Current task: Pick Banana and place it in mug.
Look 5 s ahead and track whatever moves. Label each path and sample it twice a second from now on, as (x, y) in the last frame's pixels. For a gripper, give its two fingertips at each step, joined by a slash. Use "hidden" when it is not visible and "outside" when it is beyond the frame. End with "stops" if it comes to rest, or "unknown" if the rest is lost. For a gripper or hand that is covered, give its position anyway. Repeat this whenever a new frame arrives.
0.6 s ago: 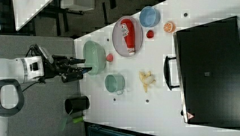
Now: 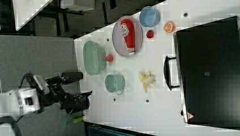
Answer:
peeled toy banana: (147, 80) (147, 80) (147, 80) (147, 80) (146, 79) (142, 78) (122, 79) (103, 80) (92, 82) (85, 86) (95, 85)
black robot gripper: (80, 78)/(92, 92) (101, 77)/(112, 83) (121, 75)/(133, 73) (137, 78)/(147, 73) (140, 78)/(147, 75) (139, 78)/(144, 76) (121, 79)/(124, 78) (102, 80)/(105, 79) (92, 83)/(94, 83) (85, 88)/(87, 87) (90, 85)/(95, 87)

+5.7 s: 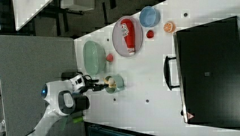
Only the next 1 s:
black robot gripper: (99, 81)/(108, 86) (84, 74)/(94, 83) (70, 68)/(81, 81)

